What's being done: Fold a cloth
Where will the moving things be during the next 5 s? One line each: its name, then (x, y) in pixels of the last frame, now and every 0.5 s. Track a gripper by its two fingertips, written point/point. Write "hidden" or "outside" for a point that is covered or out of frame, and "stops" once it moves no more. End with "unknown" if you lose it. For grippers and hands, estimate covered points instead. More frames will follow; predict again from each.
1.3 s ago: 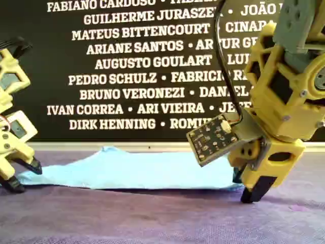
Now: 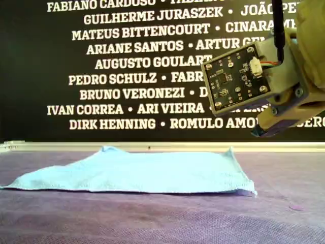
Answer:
light blue cloth: (142, 174) (142, 174) (142, 174) (142, 174) (143, 173) (143, 172) (143, 171) (142, 172) (135, 171) (127, 167) (138, 165)
left gripper: outside outside outside (0, 186)/(12, 166) (9, 186)/(22, 167) (19, 186)/(33, 169) (23, 186)/(36, 170) (23, 186)/(31, 177) (13, 183)/(18, 178) (4, 152)/(9, 146) (22, 142)/(26, 137)
right gripper: (257, 135)/(253, 132) (255, 154)/(248, 145) (252, 172)/(243, 158) (250, 191)/(238, 171) (247, 193)/(236, 174) (243, 196)/(233, 177) (242, 196)/(234, 182) (241, 195)/(235, 187) (241, 178)/(237, 172) (249, 166)/(244, 160) (240, 136)/(236, 132)

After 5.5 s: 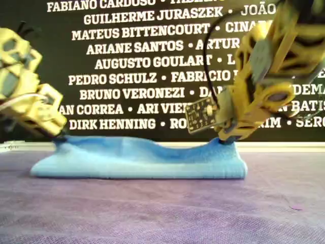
light blue cloth: (140, 161) (147, 154) (145, 159) (144, 162) stops
left gripper: (63, 142)/(67, 138) (79, 142)/(81, 139) (81, 144)/(85, 136) (79, 145)/(81, 143) outside outside outside outside (30, 163)/(43, 138) (44, 169)/(55, 147) (57, 171)/(68, 152)
right gripper: (225, 143)/(221, 140) (221, 130)/(218, 127) (228, 143)/(222, 138) (234, 141)/(230, 138) (277, 52)/(272, 48) (300, 43)/(296, 39) (306, 99)/(302, 95) (298, 120)/(293, 112) (270, 148)/(262, 134) (240, 173)/(232, 155) (233, 173)/(226, 156)

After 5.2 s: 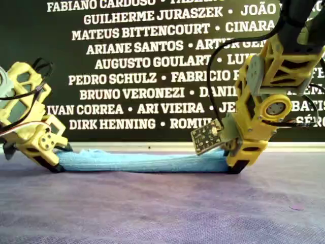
light blue cloth: (144, 161) (144, 161) (145, 161) (144, 162) (139, 169) (126, 174) (121, 178) (121, 180) stops
left gripper: (61, 170)/(72, 151) (61, 170)/(68, 158) (59, 169)/(63, 160) (45, 166)/(49, 160) (28, 179)/(32, 172) (5, 174)/(5, 168) outside outside outside outside outside
right gripper: (232, 172)/(225, 156) (232, 172)/(227, 161) (233, 170)/(228, 163) (239, 163)/(236, 157) (247, 169)/(242, 163) (240, 181)/(235, 173) (241, 174)/(231, 158) (260, 162)/(252, 152) (278, 177)/(273, 173) (272, 196)/(259, 176) (246, 202)/(234, 179)

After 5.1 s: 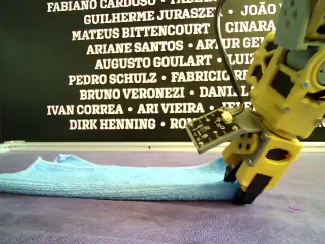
light blue cloth: (119, 180) (118, 179) (115, 174) (92, 166) (71, 166) (60, 172) stops
right gripper: (240, 202)/(229, 180) (234, 191)/(228, 180) (204, 152)/(199, 147) (105, 122)/(100, 117) (52, 121)/(46, 117) (32, 138)/(25, 134) (105, 118)/(100, 113) (193, 80)/(189, 76) (245, 15)/(241, 11) outside outside

